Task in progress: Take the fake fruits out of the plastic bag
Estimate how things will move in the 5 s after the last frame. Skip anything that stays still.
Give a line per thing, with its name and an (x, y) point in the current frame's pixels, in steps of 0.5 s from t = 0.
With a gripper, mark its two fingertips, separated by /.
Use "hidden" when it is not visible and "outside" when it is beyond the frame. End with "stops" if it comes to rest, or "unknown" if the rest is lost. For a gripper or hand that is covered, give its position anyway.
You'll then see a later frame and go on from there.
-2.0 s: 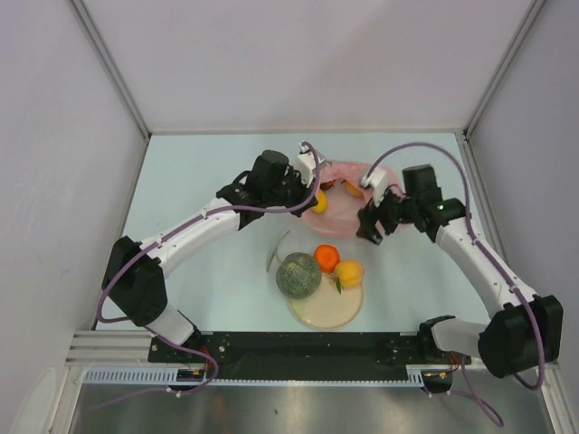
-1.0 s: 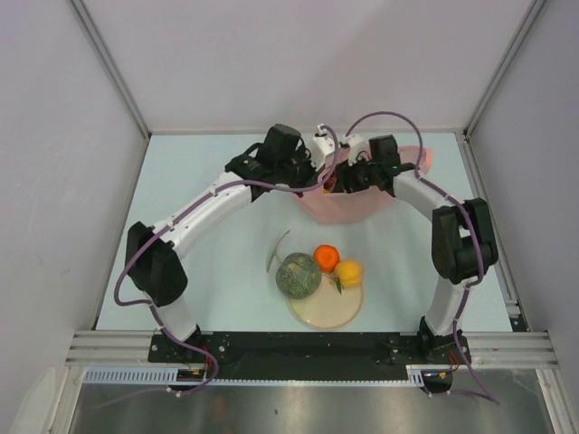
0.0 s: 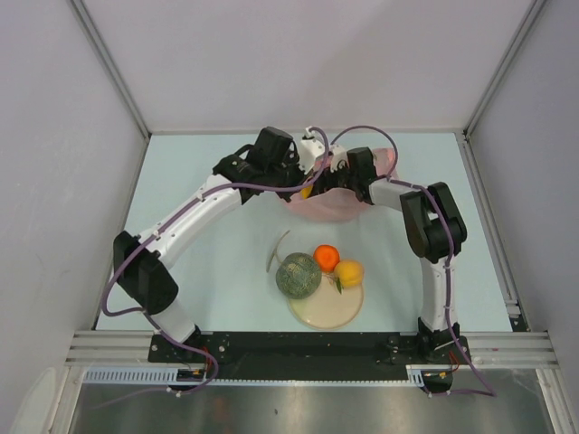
yellow mango: (307, 189) (308, 189) (320, 184) (341, 190) (325, 230) (320, 310) (321, 315) (321, 315) (325, 309) (326, 306) (321, 305)
robot's left gripper: (300, 189)/(300, 189) (302, 190)/(302, 190) (306, 178)/(306, 178) (309, 162)/(309, 162) (307, 171)/(307, 171) (294, 193)/(294, 193) (294, 201)/(294, 201) (295, 205)/(295, 205) (296, 209)/(296, 209) stops
robot's right gripper: (308, 199)/(326, 190) (311, 199)/(321, 192) (319, 189)/(329, 180) (344, 199)/(352, 189) (327, 249)/(328, 230) (334, 305)/(326, 285) (334, 315)/(326, 296) (334, 322)/(321, 291) (350, 327)/(341, 308) (348, 319)/(340, 299) (340, 310)/(333, 289)

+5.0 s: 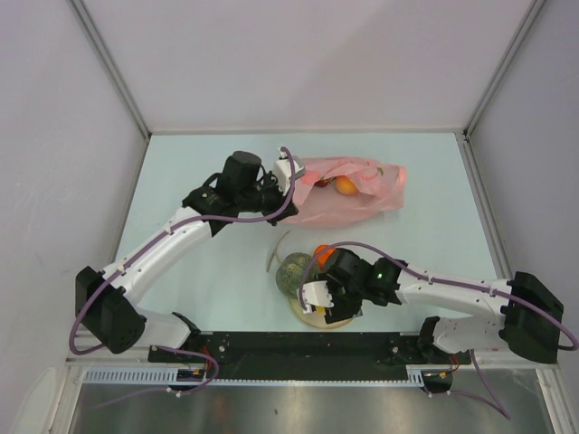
pink plastic bag: (342, 191) (342, 192) (342, 192) (342, 192) (342, 192) (342, 192) (341, 193) (336, 195) (334, 190) (333, 175) (333, 175)
robot's left gripper: (297, 211)/(297, 211) (296, 215)/(296, 215) (295, 216)/(295, 216) (296, 217)/(296, 217) (296, 217)/(296, 217) (296, 217)/(296, 217) (293, 217)/(293, 217) (288, 211)/(288, 211) (286, 194)/(286, 194) (291, 180)/(291, 180) (291, 180)/(291, 180)
robot's right gripper: (340, 311)/(333, 287) (335, 320)/(323, 305) (334, 318)/(311, 297) (352, 329)/(333, 310) (332, 316)/(332, 316) (339, 307)/(339, 307) (333, 214)/(339, 198) (337, 226)/(337, 226) (317, 191)/(332, 176) (310, 178)/(328, 163) (313, 184)/(326, 172)

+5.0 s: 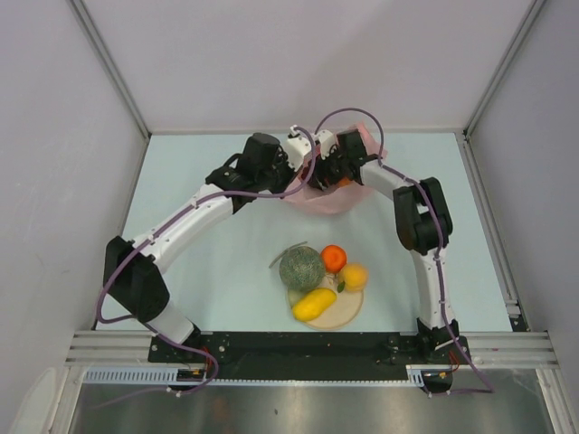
pink plastic bag: (333, 175) (335, 177) (336, 175) (340, 173) (338, 181) (336, 185) (336, 185) (336, 185) (337, 185) (338, 186) (335, 189)
dark red apple: (314, 172) (317, 177) (328, 201) (337, 289) hidden hidden hidden hidden (345, 306) stops
orange-red peach: (344, 177) (348, 178) hidden (344, 182) (340, 185) stops
robot's left gripper: (291, 180)/(291, 180) (292, 172)/(292, 172) (293, 169)/(293, 169) (294, 173)/(294, 173) (291, 191)/(291, 191) (289, 194)/(289, 194) (289, 196)/(289, 196) (290, 197)/(290, 197) (292, 198)/(292, 198) (302, 191)/(302, 191) (296, 204)/(296, 204)
robot's right gripper: (313, 184)/(326, 172) (318, 185)/(329, 172) (340, 185)/(352, 167) (345, 299)/(340, 273) (358, 318)/(349, 293) (352, 320)/(342, 296) (350, 321)/(341, 297) (348, 319)/(339, 294) (341, 313)/(332, 279) (348, 180)/(355, 172) (348, 212)/(348, 212)

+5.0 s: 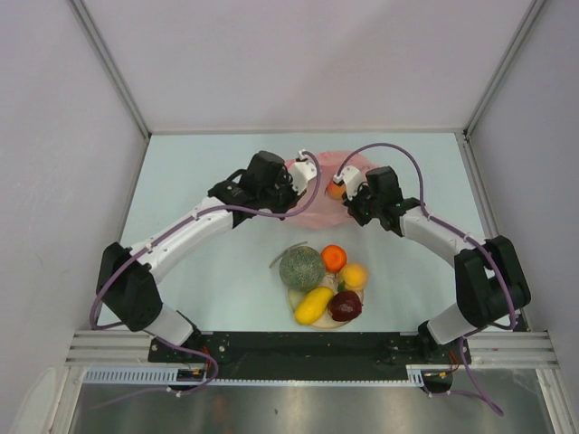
pink plastic bag: (335, 189) (333, 187) (338, 186) (340, 183) (339, 181) (337, 179) (335, 177) stops
orange-red peach: (337, 188) (339, 189) (341, 186) (340, 180) hidden hidden hidden (341, 208) (339, 272) (335, 283) (330, 287)
robot's left gripper: (296, 204)/(296, 204) (296, 202)/(296, 202) (299, 198)/(299, 198) (299, 200)/(299, 200) (299, 205)/(299, 205) (298, 204)/(298, 204) (291, 194)/(291, 194) (264, 180)/(286, 203) (219, 195)/(245, 219) (214, 214)/(239, 236) (214, 218)/(239, 240)
robot's right gripper: (348, 212)/(348, 212) (334, 189)/(345, 179) (329, 187)/(352, 175) (331, 181)/(356, 171) (336, 186)/(357, 177) (331, 185)/(346, 177) (326, 171)/(340, 158) (339, 232)/(345, 210) (349, 286)/(346, 261) (345, 297)/(340, 272) (339, 299)/(331, 276)

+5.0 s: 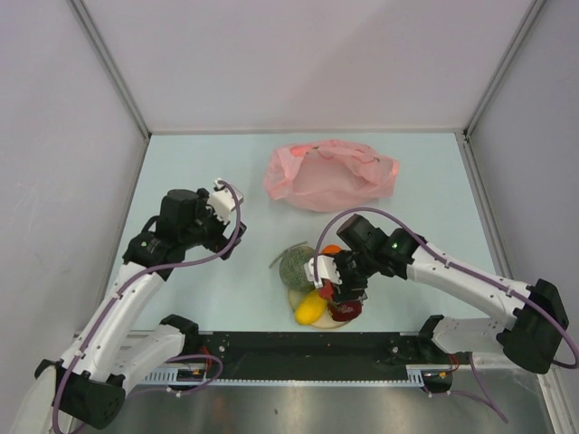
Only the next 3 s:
robot's left gripper: (214, 217)/(239, 239) (219, 225)/(242, 247) (221, 227)/(244, 249) (223, 227)/(245, 249) (222, 226)/(244, 249) (215, 192)/(241, 216) (201, 196)/(232, 213)
robot's right gripper: (339, 299)/(331, 276) (337, 297)/(329, 275) (339, 296)/(330, 272) (344, 298)/(333, 267) (355, 270)/(361, 237) (389, 231)/(420, 217) (411, 222)/(448, 216)

